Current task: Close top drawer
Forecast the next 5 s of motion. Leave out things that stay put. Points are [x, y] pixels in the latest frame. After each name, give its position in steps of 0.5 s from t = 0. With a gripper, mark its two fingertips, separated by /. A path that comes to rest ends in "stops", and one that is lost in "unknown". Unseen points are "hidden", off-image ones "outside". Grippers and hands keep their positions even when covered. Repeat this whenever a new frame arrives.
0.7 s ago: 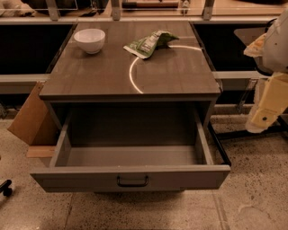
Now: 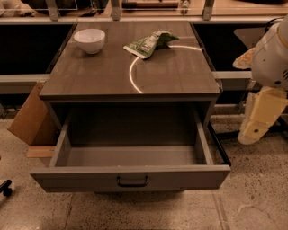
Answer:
gray top drawer with black handle: [131, 150] [131, 150] [131, 150] [131, 150] [131, 150] [131, 150] [131, 150] [131, 150] [131, 149] [131, 147] [132, 142]
robot gripper with yellow fingers: [234, 64]/[244, 141] [221, 85]/[235, 160] [207, 105]/[225, 180] [198, 127]/[215, 190] [197, 153]/[205, 183] [194, 175]/[197, 181] [189, 185]/[193, 190] [187, 188]/[191, 194] [185, 187]/[188, 192] [181, 182]/[185, 186] [176, 173]/[179, 177]

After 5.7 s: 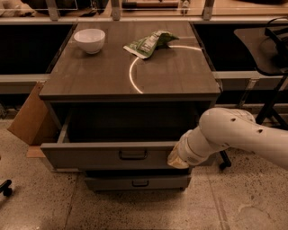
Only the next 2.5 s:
gray top drawer with black handle: [132, 135] [132, 130] [133, 127] [133, 123] stops
robot gripper with yellow fingers: [168, 161]/[172, 164] [167, 153]/[170, 157] [165, 147]/[169, 150] [162, 136]/[166, 139] stops

